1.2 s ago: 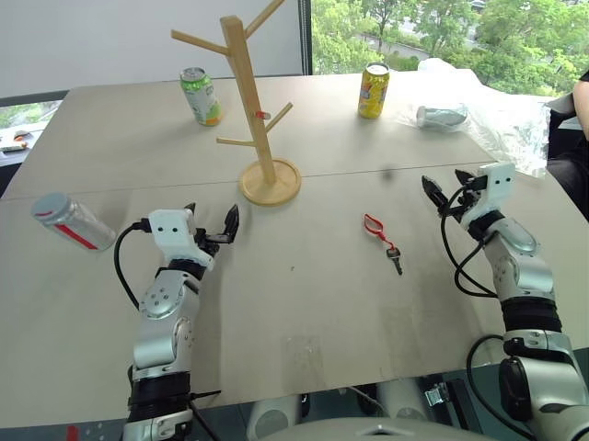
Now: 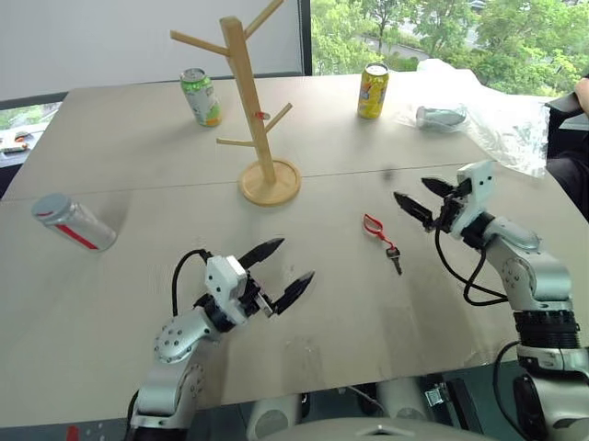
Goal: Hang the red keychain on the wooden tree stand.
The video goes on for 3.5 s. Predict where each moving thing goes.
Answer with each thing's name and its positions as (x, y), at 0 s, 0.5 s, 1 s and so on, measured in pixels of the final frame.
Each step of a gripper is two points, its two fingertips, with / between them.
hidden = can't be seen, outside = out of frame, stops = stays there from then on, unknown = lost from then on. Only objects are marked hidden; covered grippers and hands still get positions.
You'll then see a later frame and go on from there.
red keychain with key: (384, 243) (384, 243) (384, 243) (363, 214) (319, 144) (288, 126) (279, 137) (275, 134)
left gripper: (284, 238)/(315, 271) (292, 255)/(318, 296) (298, 266)/(322, 311) (282, 243)/(311, 279) (238, 175)/(282, 187) (222, 146)/(270, 148) (226, 149)/(274, 152) (228, 152)/(275, 153)
right gripper: (394, 192)/(421, 178) (380, 218)/(400, 206) (377, 234)/(389, 227) (360, 215)/(366, 210) (322, 151)/(327, 145) (293, 131)/(297, 125) (280, 135)/(284, 130) (275, 133)/(280, 128)

